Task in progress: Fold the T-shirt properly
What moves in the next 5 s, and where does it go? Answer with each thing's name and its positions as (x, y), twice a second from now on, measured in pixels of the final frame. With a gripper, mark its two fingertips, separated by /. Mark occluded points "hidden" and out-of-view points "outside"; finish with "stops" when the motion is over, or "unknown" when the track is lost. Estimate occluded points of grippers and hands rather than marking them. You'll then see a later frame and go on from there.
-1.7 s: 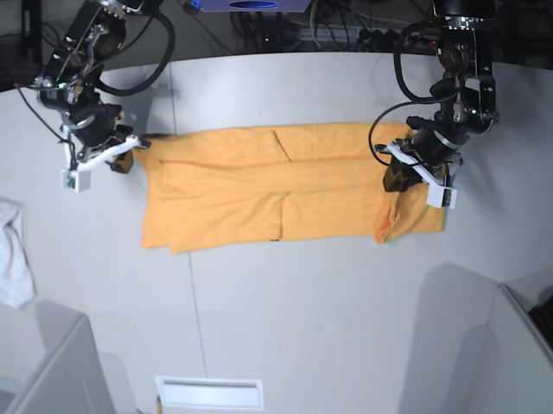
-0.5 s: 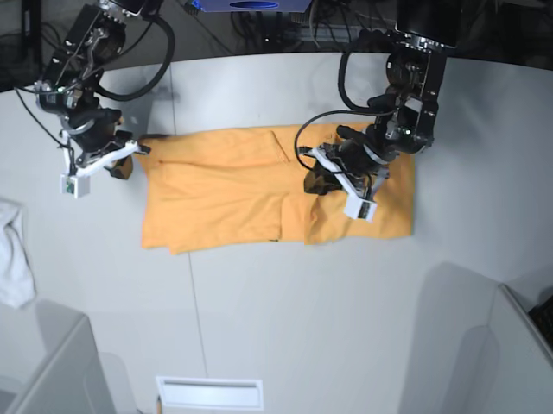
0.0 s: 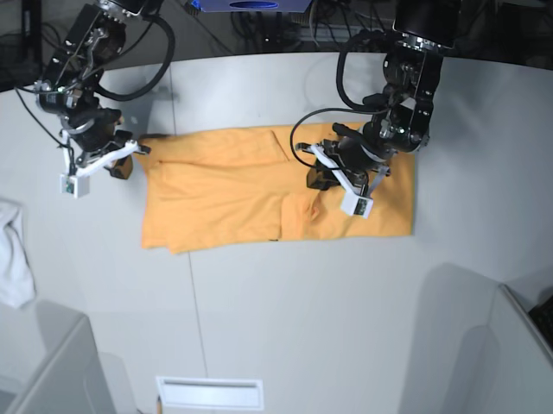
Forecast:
orange T-shirt: (277, 185) (270, 179) (262, 173) (258, 169) (280, 178) (299, 184) (306, 184) (307, 185) (308, 185) (292, 187) (288, 192)
robot's left gripper: (310, 185)/(307, 184) (315, 183)/(302, 180) (273, 157)/(244, 141) (323, 168)/(307, 163) (351, 174)/(351, 174) (402, 207)/(401, 207) (479, 187)/(479, 187) (485, 170)/(485, 170) (489, 173)/(489, 173) (457, 177)/(457, 177) (403, 194)/(403, 194)
robot's right gripper: (121, 181)/(121, 181) (122, 181)/(122, 181) (122, 182)/(122, 182) (119, 195)/(119, 195) (119, 202)/(119, 202) (169, 213)/(156, 203) (171, 202)/(159, 192) (210, 197)/(198, 188) (208, 196)/(198, 189) (200, 195)/(198, 194) (166, 211)/(164, 210)

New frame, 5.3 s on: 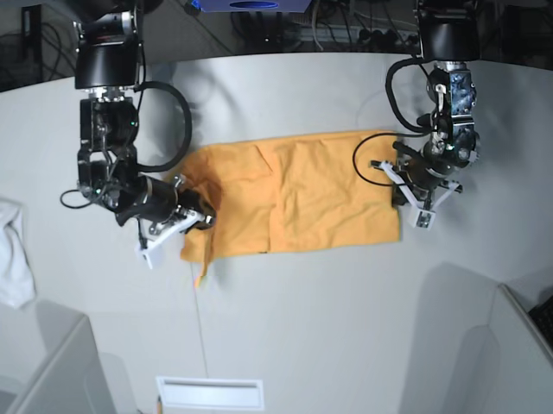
orange T-shirt: (292, 196) (311, 195) (326, 193) (334, 192) stops
robot's left gripper: (387, 198)/(387, 198) (394, 191)/(394, 191) (395, 186)/(395, 186) (394, 183)/(394, 183) (394, 181)/(394, 181) (421, 167)/(421, 167) (453, 152)/(453, 152) (502, 144)/(502, 144) (507, 142)/(507, 142) (508, 143)/(508, 143) (506, 137)/(506, 137)
robot's right gripper: (207, 229)/(205, 228) (277, 234)/(274, 233) (330, 222)/(327, 222) (355, 213)/(352, 213) (353, 210)/(350, 210) (365, 212)/(362, 212) (373, 209)/(370, 209) (371, 211)/(368, 211) (372, 200)/(350, 200) (401, 191)/(378, 194) (455, 193)/(433, 206)

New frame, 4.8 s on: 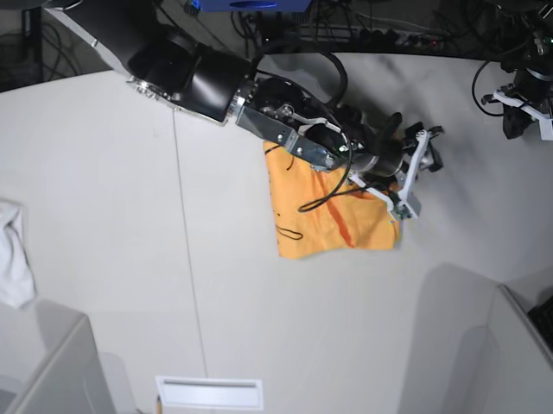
robot's left gripper: (507, 138)/(506, 138) (506, 137)/(506, 137) (506, 136)/(506, 136) (506, 136)/(506, 136) (506, 136)/(506, 137) (506, 137)/(506, 137) (507, 141)/(506, 141) (508, 144)/(507, 144) (528, 142)/(528, 142) (486, 162)/(486, 162) (452, 183)/(418, 184)
robot's right gripper: (437, 174)/(415, 184) (363, 217)/(363, 217) (336, 206)/(336, 206) (315, 209)/(315, 209) (362, 219)/(362, 219) (397, 242)/(397, 242) (348, 220)/(348, 220) (379, 156)/(379, 156) (417, 148)/(417, 148) (347, 235)/(347, 235) (219, 230)/(219, 230)

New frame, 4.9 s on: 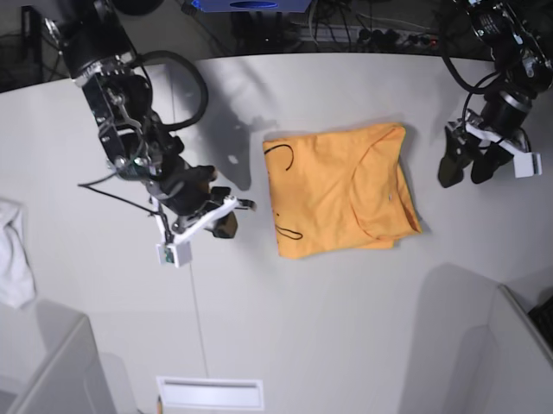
orange T-shirt: (339, 191) (339, 191) (336, 189) (309, 174) (282, 163) (272, 169) stops
robot's left gripper: (472, 182)/(444, 183) (402, 183)/(375, 188) (375, 178)/(362, 181) (339, 173)/(335, 171) (311, 185)/(308, 180) (285, 191)/(285, 185) (277, 190)/(277, 184) (276, 195)/(277, 189) (276, 266)/(276, 223) (331, 249)/(327, 244) (320, 119)/(320, 119)
robot's right gripper: (232, 241)/(232, 241) (201, 204)/(201, 204) (163, 188)/(163, 188) (96, 162)/(96, 162) (69, 120)/(69, 120) (76, 102)/(76, 102) (77, 102)/(77, 102) (76, 102)/(76, 102) (76, 106)/(76, 106) (72, 120)/(72, 120) (72, 70)/(72, 70)

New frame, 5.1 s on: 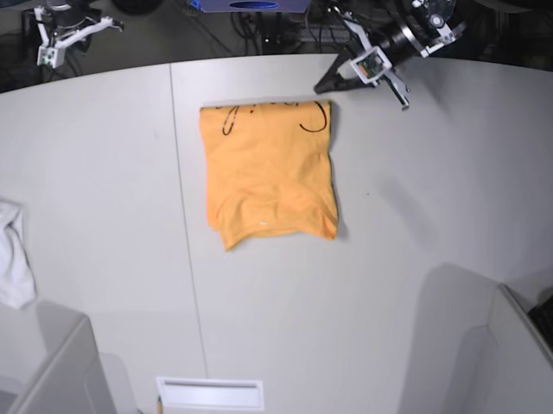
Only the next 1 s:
robot's left gripper: (319, 91)/(319, 90) outside outside
robot's right gripper: (80, 51)/(80, 51) outside outside

